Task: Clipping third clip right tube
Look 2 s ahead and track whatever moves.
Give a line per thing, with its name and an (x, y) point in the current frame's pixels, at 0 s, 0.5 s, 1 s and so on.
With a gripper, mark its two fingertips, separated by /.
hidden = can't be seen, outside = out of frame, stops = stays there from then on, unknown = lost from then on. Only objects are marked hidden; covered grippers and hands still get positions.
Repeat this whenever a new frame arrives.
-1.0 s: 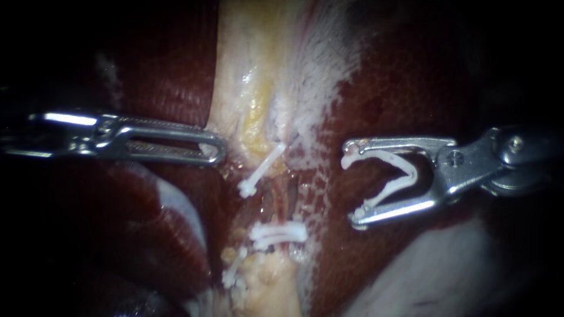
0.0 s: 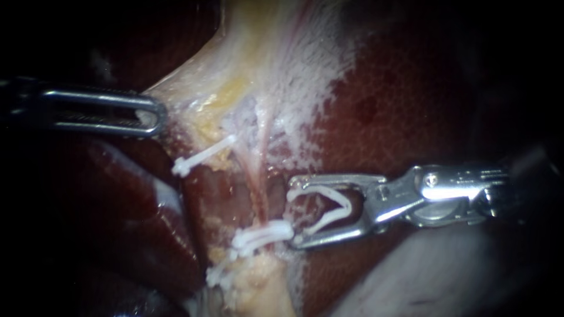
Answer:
white surgical clip: (322, 210) (290, 201) (267, 212) stops
left gripper: (164, 120)/(165, 114) (165, 133)/(166, 128) stops
right gripper: (290, 184)/(293, 244) (261, 175)/(260, 232) (237, 190)/(238, 246) (232, 205)/(234, 224) (233, 207)/(235, 218)

